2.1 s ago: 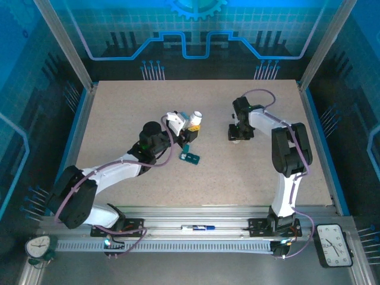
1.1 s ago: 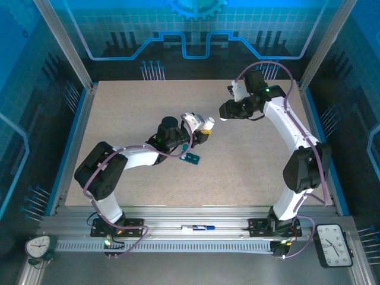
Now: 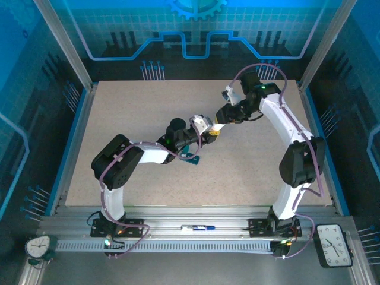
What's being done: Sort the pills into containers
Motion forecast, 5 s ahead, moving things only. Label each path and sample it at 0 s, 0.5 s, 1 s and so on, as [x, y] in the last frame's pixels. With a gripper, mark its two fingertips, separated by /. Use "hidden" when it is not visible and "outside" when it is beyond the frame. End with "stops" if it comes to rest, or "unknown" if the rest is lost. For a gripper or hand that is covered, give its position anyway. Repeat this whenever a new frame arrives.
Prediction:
white bottle cap: [220, 123] [220, 126] [219, 129] [219, 128] [219, 127] [218, 128] [217, 129] [218, 126] [220, 122] [218, 119] [217, 116]
robot's left gripper: [214, 124]/[218, 132] [214, 128]/[218, 136] [212, 131]/[216, 139] [212, 130]/[216, 137] [212, 129]/[217, 136] [212, 130]/[216, 137] [211, 132]/[215, 139] [215, 126]/[219, 134] [215, 124]/[219, 132] [212, 118]/[217, 125] [213, 120]/[217, 126]
robot's right gripper: [217, 122]/[223, 122] [216, 127]/[222, 127] [215, 129]/[220, 130] [215, 127]/[220, 129] [215, 126]/[221, 128] [213, 128]/[219, 129] [212, 129]/[219, 131] [209, 127]/[219, 130] [216, 113]/[227, 117] [223, 112]/[232, 116] [222, 105]/[231, 109]

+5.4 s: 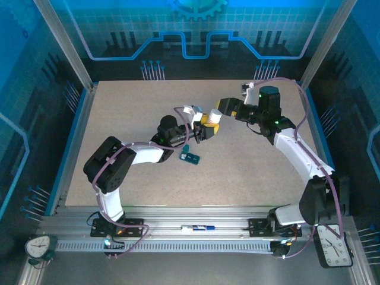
robot's right gripper: [217, 104]/[226, 108] [213, 106]/[222, 109] [211, 108]/[220, 111] [212, 108]/[221, 111] [211, 109]/[220, 111] [205, 111]/[213, 114] [214, 98]/[226, 99] [211, 111]/[224, 111] [211, 112]/[220, 112] stops

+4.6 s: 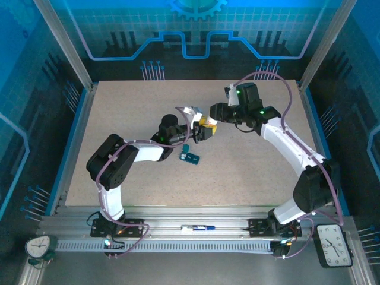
robot's right gripper: [210, 113]/[217, 114] [211, 113]/[220, 116] [215, 105]/[228, 109] [208, 104]/[220, 103] [207, 107]/[214, 106] [207, 108]/[213, 108] [209, 109]/[217, 109] [215, 103]/[228, 105] [211, 107]/[223, 105] [208, 111]/[218, 109] [209, 110]/[217, 109]

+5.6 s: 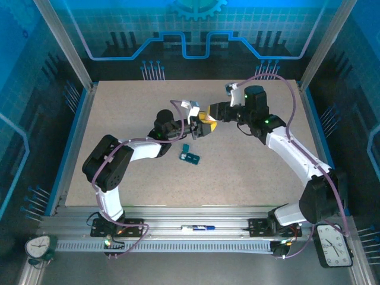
robot's left gripper: [213, 118]/[215, 123] [214, 118]/[220, 124] [214, 116]/[220, 122] [211, 113]/[216, 120] [208, 115]/[212, 122] [208, 118]/[211, 125] [208, 118]/[211, 125] [209, 118]/[212, 124] [209, 119]/[213, 126] [210, 115]/[215, 122] [205, 108]/[209, 114]
robot's right gripper: [208, 109]/[214, 108] [210, 108]/[217, 109] [211, 108]/[223, 110] [219, 103]/[230, 106] [213, 99]/[225, 97] [208, 107]/[221, 103] [206, 113]/[218, 109] [206, 113]/[214, 110] [208, 114]/[215, 113] [211, 113]/[220, 113] [215, 108]/[229, 107]

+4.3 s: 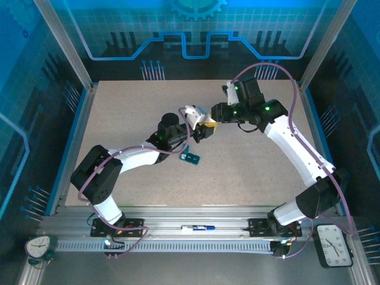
white pill bottle with orange label: [211, 121] [209, 115] [208, 114] [208, 112] [208, 112] [210, 113] [212, 115] [209, 112] [208, 112] [209, 114] [211, 116]
white bottle cap: [214, 113] [211, 106] [211, 105] [210, 105] [210, 105] [211, 106] [213, 107] [210, 105] [209, 105] [210, 106] [211, 108]
robot's left gripper: [210, 117]/[216, 124] [208, 111]/[214, 118] [208, 107]/[211, 113] [211, 112]/[213, 117] [211, 112]/[213, 117] [212, 111]/[215, 117] [212, 111]/[218, 117] [206, 106]/[210, 113] [211, 111]/[212, 118] [211, 114]/[213, 120] [211, 114]/[213, 120]
robot's right gripper: [212, 114]/[219, 114] [212, 113]/[225, 114] [211, 101]/[224, 99] [204, 100]/[215, 99] [203, 102]/[209, 102] [205, 101]/[212, 101] [206, 101]/[215, 102] [217, 95]/[230, 95] [204, 100]/[216, 96] [201, 104]/[208, 102] [201, 106]/[206, 103]

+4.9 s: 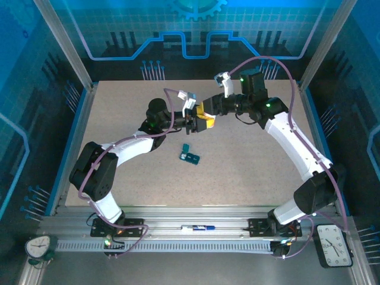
white pill bottle with orange label: [209, 115] [217, 121] [224, 127] [232, 133] [231, 142] [230, 146] [229, 150] [230, 150] hidden hidden [230, 150]
white bottle cap: [210, 107] [217, 113] [225, 120] [232, 126] [232, 136] [231, 141] [230, 145] [230, 145] hidden hidden hidden
robot's left gripper: [211, 114]/[213, 120] [212, 116]/[213, 122] [207, 119]/[212, 132] [195, 111]/[205, 125] [187, 107]/[201, 120] [186, 107]/[200, 120] [185, 106]/[200, 118] [179, 103]/[196, 113] [163, 102]/[182, 106] [155, 106]/[174, 107] [154, 107]/[173, 108]
robot's right gripper: [201, 105]/[206, 103] [202, 107]/[207, 105] [213, 108]/[220, 108] [227, 120]/[234, 119] [226, 132]/[234, 131] [225, 139]/[234, 138] [224, 134]/[239, 133] [214, 116]/[229, 112] [188, 154]/[201, 146] [188, 165]/[201, 153] [193, 162]/[207, 151]

